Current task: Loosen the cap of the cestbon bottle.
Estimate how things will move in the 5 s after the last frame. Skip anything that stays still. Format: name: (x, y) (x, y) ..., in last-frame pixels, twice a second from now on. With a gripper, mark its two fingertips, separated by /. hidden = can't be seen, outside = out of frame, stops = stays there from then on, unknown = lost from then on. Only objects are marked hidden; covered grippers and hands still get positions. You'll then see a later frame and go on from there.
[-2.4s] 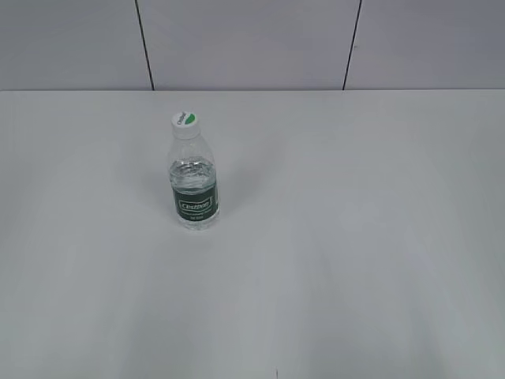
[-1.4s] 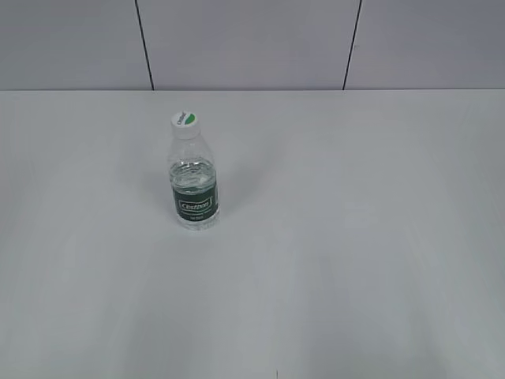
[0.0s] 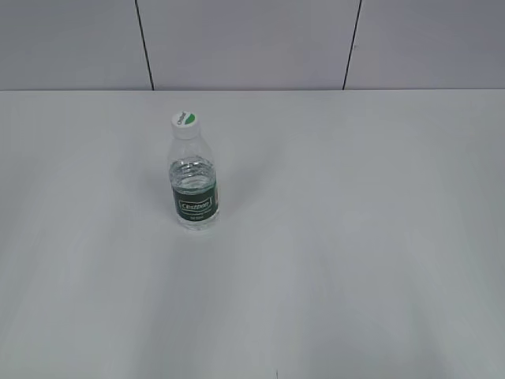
robot's left gripper: outside outside outside outside/(28, 64) (41, 43)/(78, 45) (34, 59)/(53, 70) (87, 132)/(95, 146) (113, 150)/(118, 167) (120, 150)/(125, 166) (147, 164)/(150, 181) (174, 174)/(174, 197)

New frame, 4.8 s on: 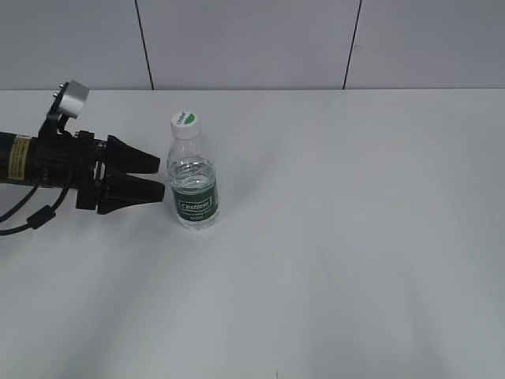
clear Cestbon water bottle: (193, 175) (193, 175) (193, 175) (193, 175) (193, 175) (194, 176) (194, 177) (201, 179) (238, 181) (255, 179) (257, 186)
robot's left gripper: (162, 170)/(164, 189) (176, 170)/(175, 198) (181, 176)/(182, 203) (212, 186)/(214, 213) (221, 181)/(223, 209) (221, 186)/(222, 215) (221, 188)/(222, 208) (222, 188)/(223, 208) (262, 194)/(262, 215) (281, 190)/(283, 212) (281, 194)/(282, 216)

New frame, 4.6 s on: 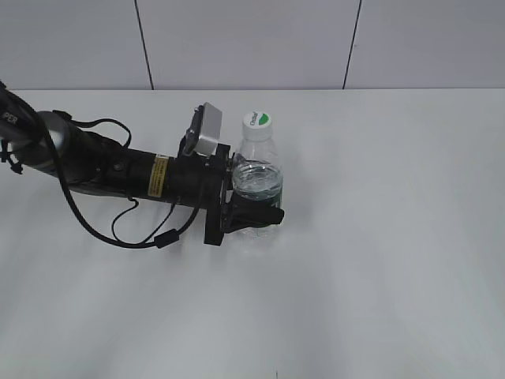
clear Cestbon water bottle: (257, 179) (257, 187) (257, 189) (257, 191) (258, 192) (258, 192) (258, 191) stops
robot's left gripper: (282, 189)/(283, 212) (280, 196)/(282, 218) (281, 200)/(282, 221) (281, 202)/(282, 224) (281, 204)/(281, 226) (280, 204)/(281, 227) (280, 203)/(280, 226) (280, 202)/(281, 225) stops
robot's right gripper: outside outside outside outside (484, 118)/outside (357, 92)/(390, 97) (285, 97)/(316, 101) (246, 114)/(276, 115) (250, 118)/(281, 118) (243, 135)/(273, 134) (245, 135)/(270, 135)

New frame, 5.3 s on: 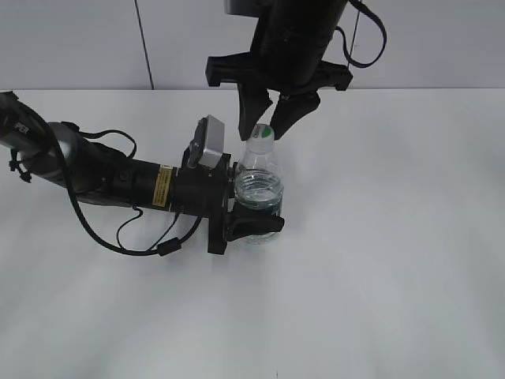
robot's right gripper: (245, 136)/(269, 134) (244, 139)/(265, 132) (248, 142)/(260, 129) (252, 144)/(255, 127) (259, 145)/(258, 126) (260, 144)/(258, 126) (260, 145)/(258, 125) (258, 146)/(257, 120) (242, 114)/(254, 92) (235, 97)/(269, 93) (242, 115)/(278, 114)

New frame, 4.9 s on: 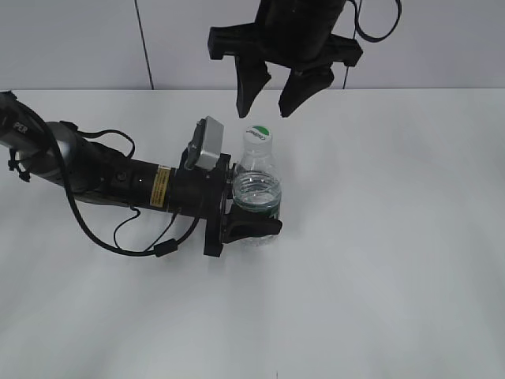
robot's right gripper: (243, 112)/(278, 111) (239, 127)/(275, 128) (235, 128)/(271, 129) (237, 133)/(272, 133) (241, 139)/(267, 139) (244, 141)/(266, 137) (249, 146)/(261, 133) (253, 148)/(254, 131) (257, 149)/(250, 130) stops

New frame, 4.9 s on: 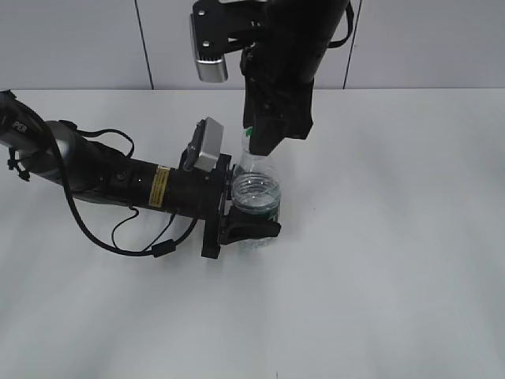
robot's right gripper: (258, 150)/(250, 128) (257, 149)/(249, 122) (249, 120)/(255, 95) (239, 107)/(272, 103) (234, 103)/(271, 107) (241, 120)/(278, 123) (240, 134)/(276, 137) (238, 134)/(274, 137) (237, 141)/(273, 144) (240, 143)/(270, 145) (243, 145)/(268, 143)

